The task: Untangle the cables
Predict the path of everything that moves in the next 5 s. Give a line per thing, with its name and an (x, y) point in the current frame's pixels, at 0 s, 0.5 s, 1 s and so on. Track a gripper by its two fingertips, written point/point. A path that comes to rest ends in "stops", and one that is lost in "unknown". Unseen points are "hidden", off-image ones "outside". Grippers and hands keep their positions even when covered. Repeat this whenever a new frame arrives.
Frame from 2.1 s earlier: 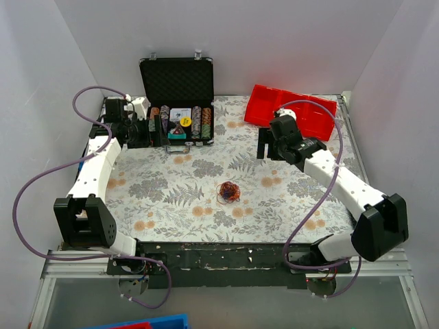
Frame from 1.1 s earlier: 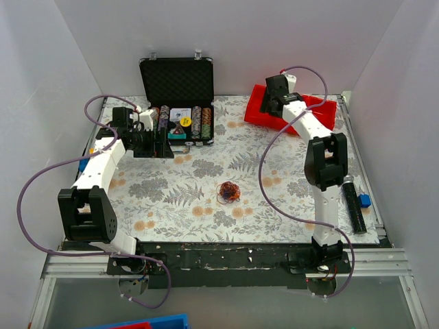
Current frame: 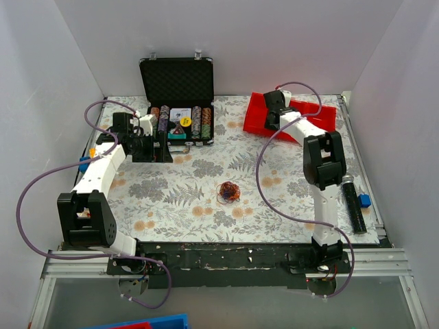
red three-compartment bin: (289, 119) (276, 145) (255, 166) (244, 175) (235, 175) (238, 180) (238, 180) (236, 179) (233, 177) stops
tangled cable bundle: (228, 192) (228, 192) (228, 197) (225, 210) (225, 211) (226, 217) stops
thin purple cable: (228, 192) (228, 192) (228, 198) (225, 211) (225, 212) (226, 218) stops
thin orange cable: (228, 192) (228, 192) (228, 198) (225, 210) (225, 212) (226, 219) stops
thin black cable: (228, 192) (228, 192) (228, 197) (225, 210) (225, 211) (226, 217) stops
robot's left gripper: (153, 161)/(173, 160) (151, 159)/(171, 159) (148, 163)/(169, 164) (148, 164)/(169, 164) (149, 165)/(170, 166) (178, 179)/(195, 188) (176, 181)/(195, 190) (171, 172)/(192, 181) (164, 164)/(186, 170) (178, 161)/(197, 170) (199, 205)/(211, 218)
robot's right gripper: (271, 128)/(275, 129) (255, 154)/(260, 155) (236, 180)/(241, 180) (222, 190)/(227, 190) (215, 188)/(220, 188) (217, 191)/(227, 191) (245, 212)/(254, 212) (238, 220)/(246, 220) (233, 223)/(241, 223) (237, 222)/(237, 222) (241, 223)/(241, 223)

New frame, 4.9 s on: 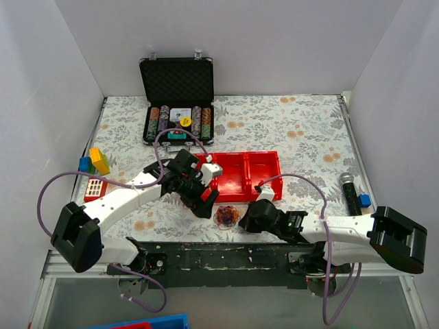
tangled cable bundle: (226, 217) (227, 217) (227, 216) (226, 216) (225, 215) (232, 213) (238, 212) (207, 202) (169, 213) stops
thin purple cable: (226, 217) (227, 217) (227, 216) (227, 216) (226, 215) (233, 213) (239, 211) (209, 204) (176, 215) stops
thin orange cable: (226, 218) (226, 218) (226, 218) (225, 217) (223, 216) (224, 213) (223, 209) (196, 198) (163, 205) stops
thin black cable: (226, 217) (227, 217) (227, 216) (226, 216) (225, 215) (232, 213) (238, 212) (207, 202) (169, 213) stops
robot's left gripper: (197, 202)/(210, 216) (206, 209)/(216, 219) (211, 217)/(214, 221) (214, 217)/(215, 218) (209, 217)/(210, 218) (199, 207)/(199, 208) (185, 200)/(186, 201) (148, 181)/(149, 182) (155, 178)/(156, 179) (154, 191)/(154, 192) (152, 192)/(153, 193)
robot's right gripper: (239, 222)/(239, 222) (242, 223)/(243, 223) (240, 219)/(249, 220) (236, 215)/(245, 215) (237, 216)/(237, 216) (252, 218)/(252, 218) (276, 222)/(276, 222) (291, 221)/(291, 221) (260, 209)/(265, 210) (183, 213)/(197, 207) (178, 217)/(184, 214)

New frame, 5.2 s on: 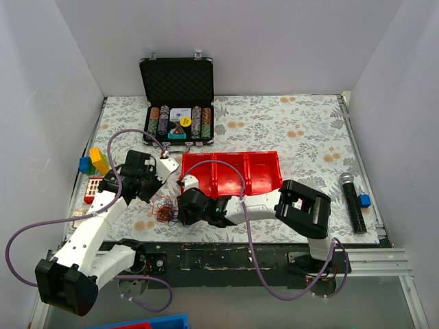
tangled cable bundle: (165, 213) (181, 218) (190, 219) (188, 216) (188, 216) (188, 216) (188, 216) (188, 216) (187, 217) (187, 217) (192, 218)
thin purple cable: (174, 215) (201, 221) (249, 223) (263, 203) (262, 187) stops
thin orange cable: (161, 208) (170, 213) (176, 217) stops
thin black cable: (166, 213) (184, 217) (192, 217) (189, 215) (189, 215) (189, 215) (189, 215) (189, 215) (189, 215) (189, 215) (194, 217)
robot's left gripper: (152, 192)/(153, 193) (152, 191)/(152, 191) (144, 200)/(145, 201) (155, 183)/(156, 184) (162, 187)/(163, 188) (163, 189)/(164, 190) (161, 195)/(162, 196) (159, 196)/(160, 197) stops
robot's right gripper: (179, 217)/(181, 215) (207, 220)/(207, 220) (265, 225)/(265, 225) (274, 209)/(274, 209) (275, 175)/(275, 175) (259, 166)/(270, 168) (206, 214)/(216, 210) (191, 217)/(200, 213) (192, 211)/(198, 209) (194, 209)/(198, 208) (198, 210)/(198, 210)

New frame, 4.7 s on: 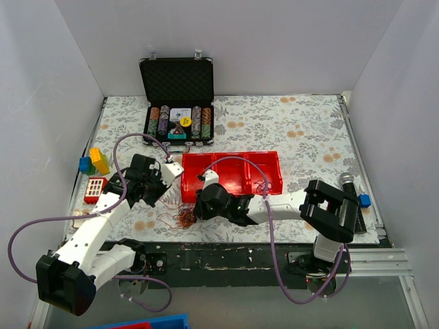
tangled cable bundle: (187, 217) (195, 219) (212, 221) (240, 216) (248, 214) (243, 213) stops
thin orange cable: (174, 215) (179, 213) (190, 215) (197, 210) (179, 198) (148, 138) (176, 155) (189, 149) (186, 155) (191, 157) (194, 156)
thin black cable: (189, 215) (197, 219) (231, 218) (267, 210) (269, 209) (258, 213) (257, 214) stops
robot's left gripper: (159, 196)/(160, 197) (158, 197)/(158, 198) (152, 203)/(153, 204) (136, 207)/(136, 208) (143, 177)/(144, 178) (128, 103)/(130, 104) (146, 106)/(148, 107) (169, 125)/(170, 126) (175, 136)/(177, 137) (177, 133)/(178, 134) (174, 118)/(175, 119)
robot's right gripper: (194, 210)/(196, 209) (210, 213)/(210, 213) (261, 221)/(261, 221) (294, 204)/(294, 204) (293, 201)/(293, 201) (278, 217)/(278, 217) (275, 223)/(275, 223) (272, 219)/(272, 219) stops

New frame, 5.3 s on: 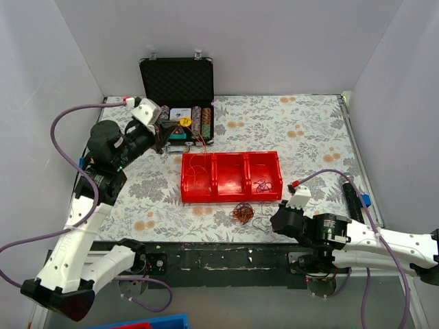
thin orange cable: (196, 155) (197, 158) (199, 160) (202, 165) (198, 174) (199, 178) stops
robot's left gripper: (176, 122)/(177, 123) (184, 137)/(185, 138) (190, 130)/(191, 130) (193, 129)/(194, 129) (178, 151)/(179, 152) (186, 158)/(187, 159) (194, 173)/(195, 174) (191, 154)/(206, 168) (211, 188)/(220, 204) (228, 211)/(235, 226) (234, 211)/(237, 219)

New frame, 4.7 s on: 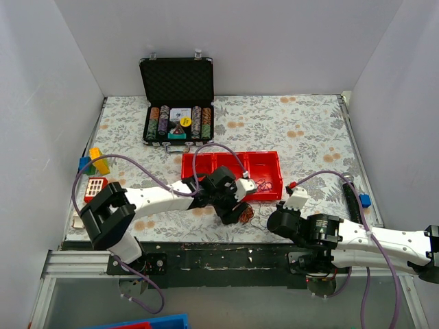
tangled cable bundle: (244, 213) (244, 214) (226, 220) (206, 226) (189, 217) (181, 217) (174, 218) (171, 217) hidden hidden hidden
thin black cable: (258, 219) (258, 219) (261, 221) (272, 214) (293, 193) (319, 175) (360, 158) (365, 149) (321, 148) (284, 147) (274, 148)
robot's left gripper: (232, 210)/(237, 222) (233, 215)/(234, 216) (215, 218)/(215, 219) (183, 228)/(183, 229) (168, 216)/(168, 217) (160, 219)/(160, 221) (152, 218)/(153, 220) (159, 208)/(159, 209) (173, 198)/(173, 199) (175, 201)/(175, 202) (175, 203)/(175, 204)
robot's right gripper: (270, 220)/(270, 220) (270, 220)/(270, 220) (279, 221)/(279, 221) (293, 211)/(293, 211) (314, 189)/(314, 189) (349, 163)/(349, 163) (390, 142)/(390, 142) (377, 124)/(377, 124) (329, 117)/(329, 117) (302, 118)/(302, 118) (294, 116)/(294, 116)

